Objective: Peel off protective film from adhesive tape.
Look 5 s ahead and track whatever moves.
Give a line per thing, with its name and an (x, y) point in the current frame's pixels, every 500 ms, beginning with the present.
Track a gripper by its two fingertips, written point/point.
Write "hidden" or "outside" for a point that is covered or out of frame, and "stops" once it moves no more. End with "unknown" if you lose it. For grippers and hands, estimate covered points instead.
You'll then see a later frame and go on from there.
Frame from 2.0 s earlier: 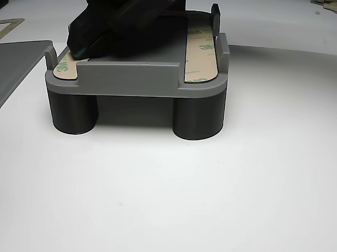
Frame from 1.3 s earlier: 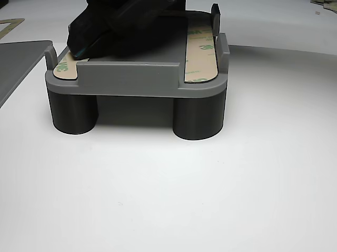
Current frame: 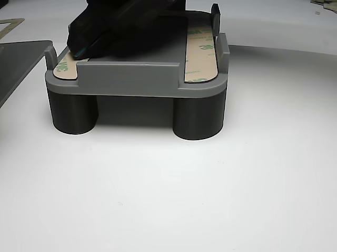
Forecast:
left gripper: outside outside (14, 92)/(18, 89) (27, 88)/(31, 85) (40, 83)/(45, 80) (46, 84)/(51, 81) (50, 87)/(55, 84) (54, 89)/(59, 86) (56, 95)/(60, 92) stops

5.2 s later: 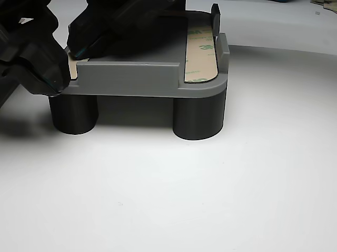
left gripper: (56, 95)/(61, 92) (55, 97)/(59, 94) (55, 96)/(59, 93) (55, 94)/(59, 92) (55, 93)/(59, 90) (55, 94)/(59, 92) (55, 97)/(59, 94) (55, 96)/(60, 93) (56, 93)/(60, 91) (56, 91)/(60, 88) (56, 88)/(60, 86)

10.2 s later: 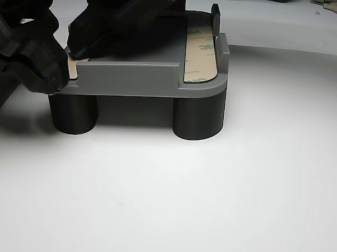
left gripper: (55, 93)/(59, 91) (55, 91)/(60, 88) (56, 88)/(60, 86) (56, 87)/(60, 85) (55, 89)/(59, 87) (54, 91)/(59, 88) (55, 90)/(59, 88) (55, 89)/(60, 86) (56, 87)/(60, 85) (57, 87)/(61, 84) (57, 85)/(62, 82)

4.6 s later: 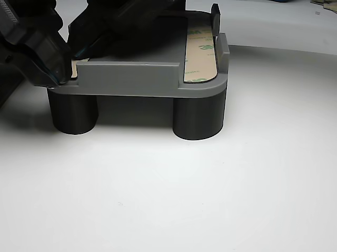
left gripper: (57, 87)/(62, 84) (58, 85)/(62, 82) (58, 84)/(62, 81) (58, 83)/(62, 80) (59, 81)/(63, 78) (59, 80)/(64, 77) (60, 79)/(64, 77) (57, 81)/(62, 78) (55, 82)/(60, 79) (56, 81)/(60, 79) (58, 82)/(62, 79)

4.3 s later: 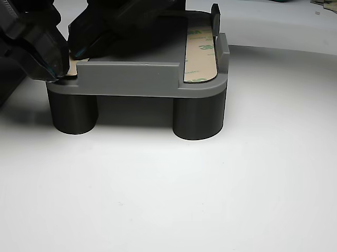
left gripper: (55, 81)/(59, 78) (57, 82)/(61, 79) (60, 82)/(64, 80) (62, 83)/(66, 80) (61, 81)/(66, 78) (61, 79)/(65, 76) (59, 78)/(64, 75) (58, 78)/(62, 75) stops

